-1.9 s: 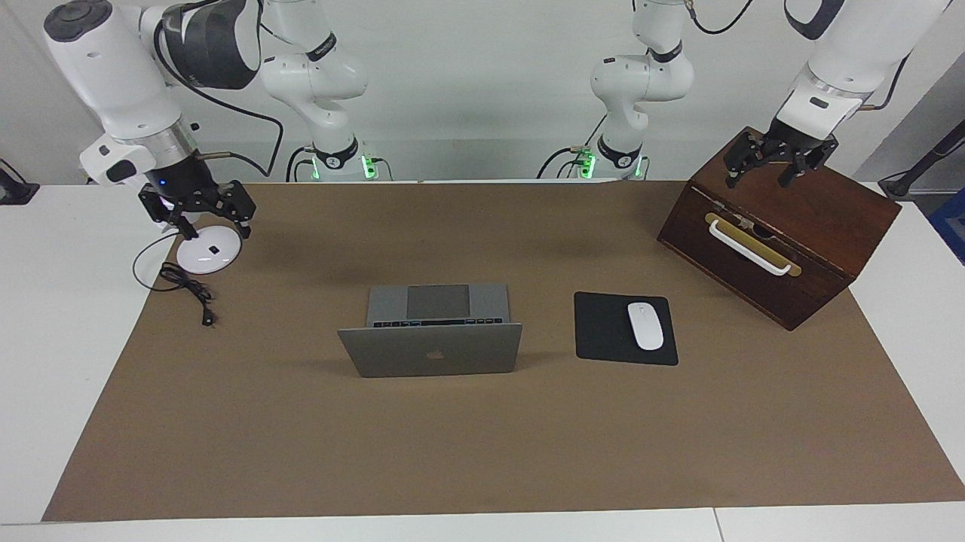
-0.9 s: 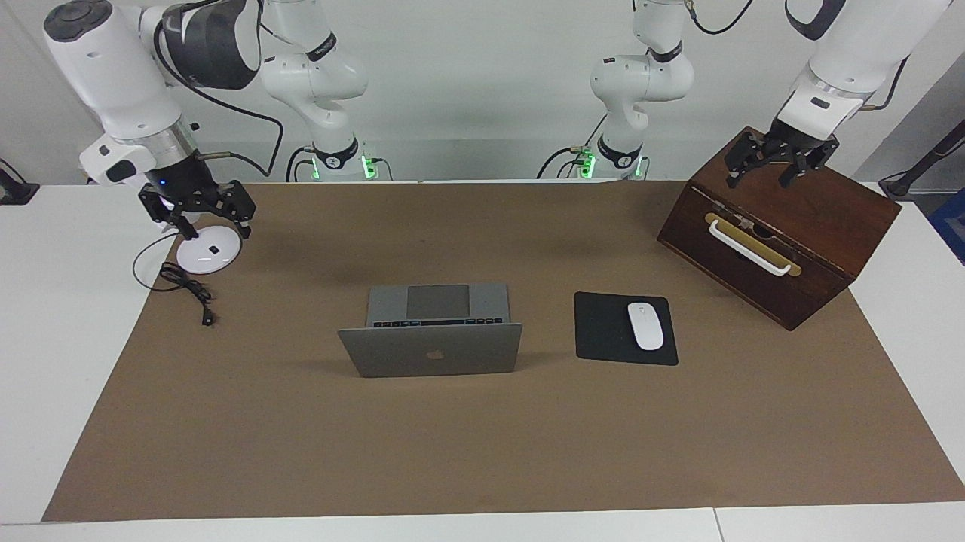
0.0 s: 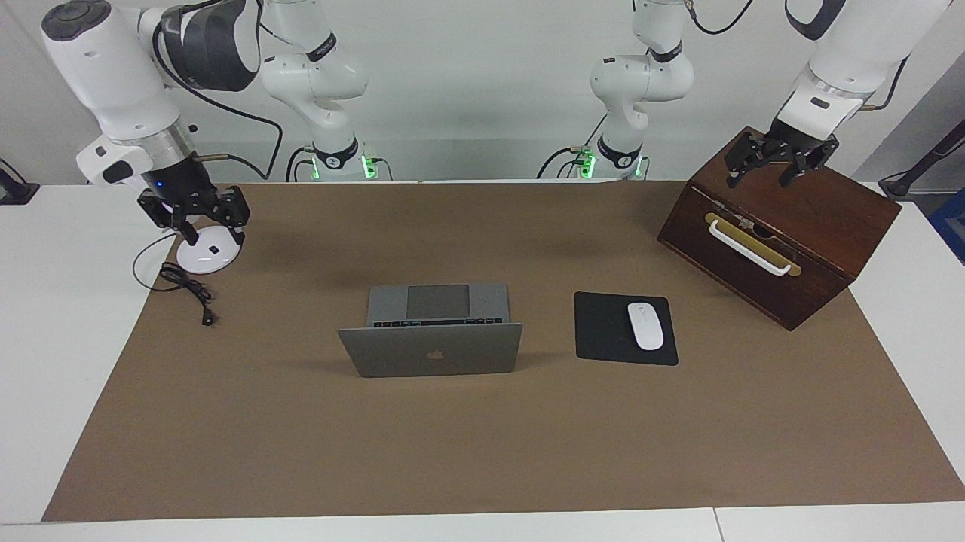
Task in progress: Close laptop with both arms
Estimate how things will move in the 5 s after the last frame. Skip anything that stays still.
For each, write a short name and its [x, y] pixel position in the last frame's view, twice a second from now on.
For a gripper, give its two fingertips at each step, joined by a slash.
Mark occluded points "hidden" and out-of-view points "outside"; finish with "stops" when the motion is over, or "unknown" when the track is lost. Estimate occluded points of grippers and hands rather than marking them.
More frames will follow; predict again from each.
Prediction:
robot's left gripper: [733, 183]/[782, 182] [735, 184]/[779, 183] [752, 188]/[758, 188] [746, 196]/[746, 196] [701, 223]/[701, 223] [640, 235]/[641, 235] [588, 245]/[588, 245] [547, 251]/[547, 251] [523, 267]/[523, 267] [509, 273]/[510, 273] [502, 288]/[503, 288]
robot's right gripper: [197, 244]/[238, 243] [213, 248]/[224, 248] [199, 274]/[200, 274] [232, 356]/[233, 356] [327, 359]/[328, 359] [356, 357]/[357, 357] [377, 359]/[377, 359] [401, 362]/[402, 362] stops

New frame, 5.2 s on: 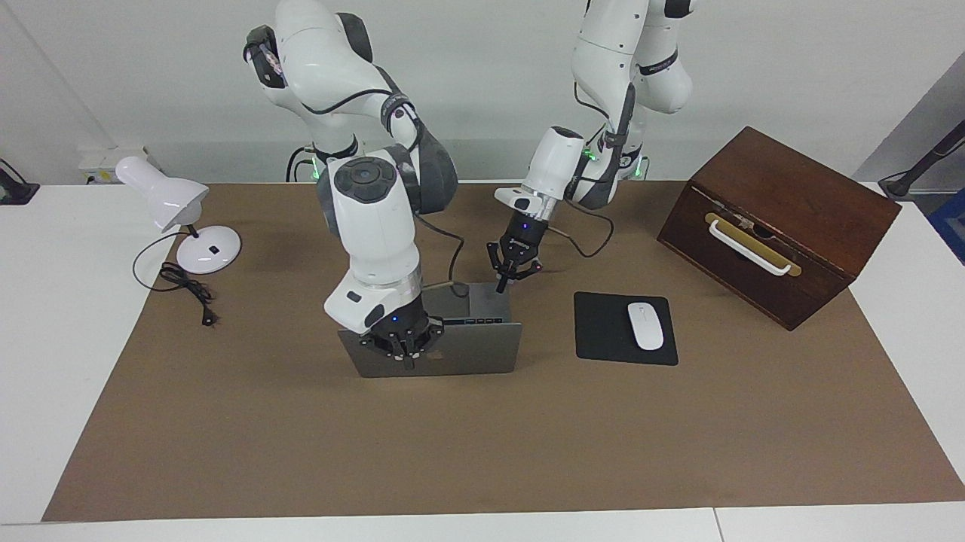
robot's left gripper: [500, 294]/[500, 294] [502, 301]/[503, 301] [502, 302]/[503, 302] [502, 302]/[502, 302] [502, 301]/[502, 302] [502, 301]/[502, 302] [502, 301]/[502, 302] [502, 302]/[502, 302] [509, 301]/[510, 301] [516, 293]/[516, 294] [533, 254]/[533, 255]
robot's right gripper: [408, 365]/[409, 365] [414, 361]/[415, 361] [421, 347]/[421, 347] [423, 331]/[423, 331] [425, 329]/[426, 329] [427, 330]/[427, 330] [415, 325]/[416, 325] [297, 287]/[298, 287] [209, 253]/[219, 252] [179, 244]/[231, 239] [186, 240]/[240, 237]

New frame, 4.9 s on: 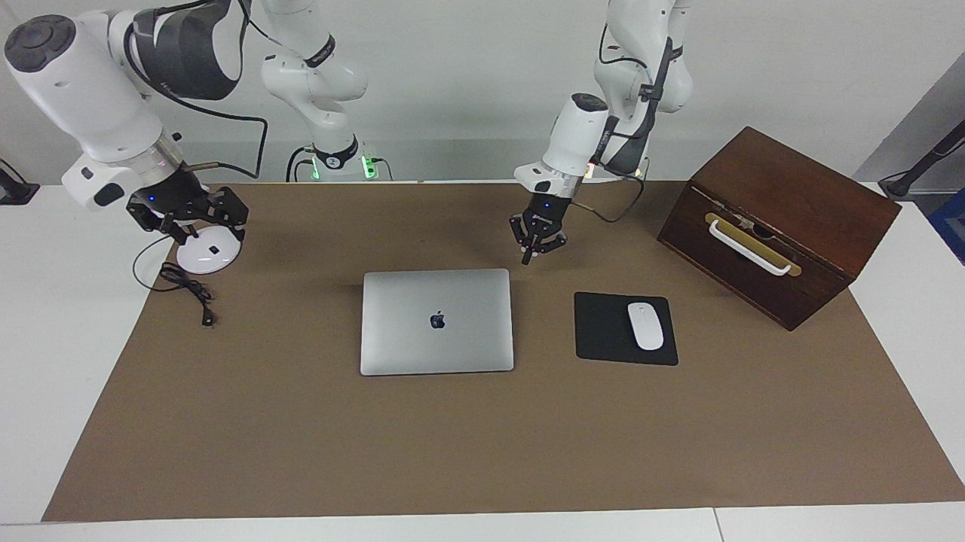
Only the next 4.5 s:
robot's left gripper: [529, 259]/[530, 259] [563, 223]/[564, 223] [604, 209]/[605, 210] [662, 197]/[667, 199] [692, 187]/[735, 194] [727, 183]/[774, 186] [752, 182]/[800, 182] [757, 192]/[807, 192] [749, 198]/[798, 197] [745, 200]/[794, 199]

